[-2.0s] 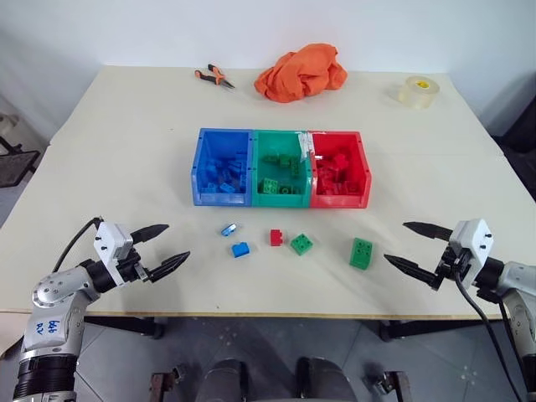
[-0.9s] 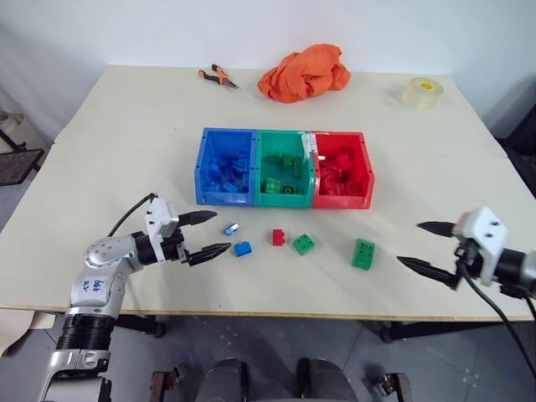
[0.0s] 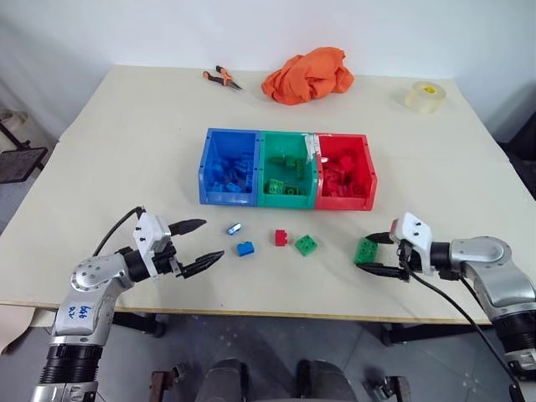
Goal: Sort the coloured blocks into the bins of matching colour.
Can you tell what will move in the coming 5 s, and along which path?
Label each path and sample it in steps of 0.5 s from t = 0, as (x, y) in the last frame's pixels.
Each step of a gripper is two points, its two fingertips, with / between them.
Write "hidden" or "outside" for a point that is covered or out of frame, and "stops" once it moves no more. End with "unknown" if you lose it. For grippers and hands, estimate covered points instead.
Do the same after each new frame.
large green block: (366, 251) (341, 187) (276, 167) stops
small square green block: (303, 245) (303, 245) (303, 245) (303, 245) (303, 245) (303, 245) (301, 219) (287, 162) (284, 170) stops
left gripper: (207, 221)/(224, 251) (207, 217)/(226, 246) (205, 215)/(226, 243) (195, 221)/(214, 250) (183, 215)/(203, 243) (188, 224)/(207, 254) (191, 220)/(211, 249) (199, 214)/(220, 241) (199, 210)/(221, 238) (177, 207)/(198, 234) (185, 219)/(205, 247)
right gripper: (365, 238)/(356, 265) (345, 174)/(327, 199) (296, 137)/(269, 162) (339, 198)/(322, 230) (354, 223)/(340, 255) (299, 227)/(291, 258) (298, 209)/(290, 228) (295, 153)/(278, 174) (312, 172)/(296, 207) (382, 232)/(370, 266) (338, 220)/(329, 255)

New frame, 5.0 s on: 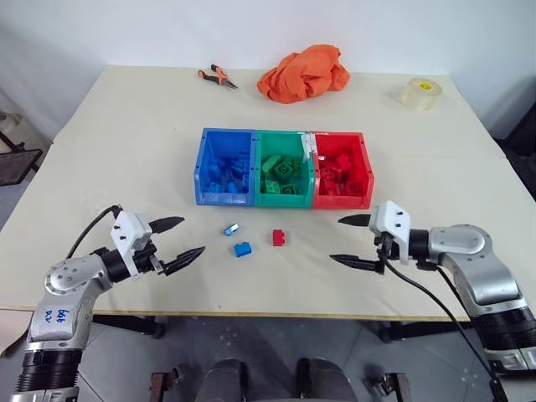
red block: (277, 238) (289, 219) (304, 196) (332, 161) (332, 167) stops
blue block: (242, 249) (242, 249) (242, 249) (242, 249) (242, 249) (242, 249) (242, 249) (245, 249) (248, 249) (239, 181) (223, 183)
left gripper: (185, 219)/(205, 247) (190, 221)/(209, 251) (192, 225)/(209, 258) (203, 228)/(216, 264) (214, 226)/(225, 263) (229, 232)/(243, 266) (245, 239)/(260, 270) (249, 240)/(261, 262) (251, 242)/(258, 254) (236, 174)/(247, 185) (226, 167)/(253, 193)
right gripper: (338, 220)/(329, 255) (324, 205)/(314, 234) (319, 185)/(307, 206) (337, 150)/(321, 168) (345, 153)/(321, 179) (345, 187)/(329, 217) (344, 221)/(337, 255) (349, 220)/(341, 253) (355, 219)/(344, 252) (367, 209)/(353, 242) (362, 202)/(348, 235)

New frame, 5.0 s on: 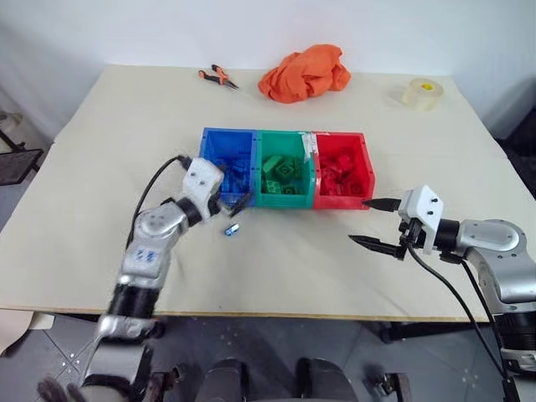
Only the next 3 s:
narrow shiny blue block: (230, 229) (230, 229) (231, 228) (232, 225) (229, 180) (221, 162) (219, 162)
left gripper: (226, 167)/(253, 193) (167, 246)/(184, 276) (193, 234)/(207, 255) (225, 224)/(233, 234) (231, 174)/(239, 183) (222, 146)/(247, 171) (163, 181)/(186, 206)
right gripper: (362, 202)/(348, 235) (358, 204)/(347, 238) (356, 203)/(343, 236) (356, 206)/(343, 239) (357, 207)/(343, 239) (357, 206)/(343, 238) (374, 213)/(363, 245)

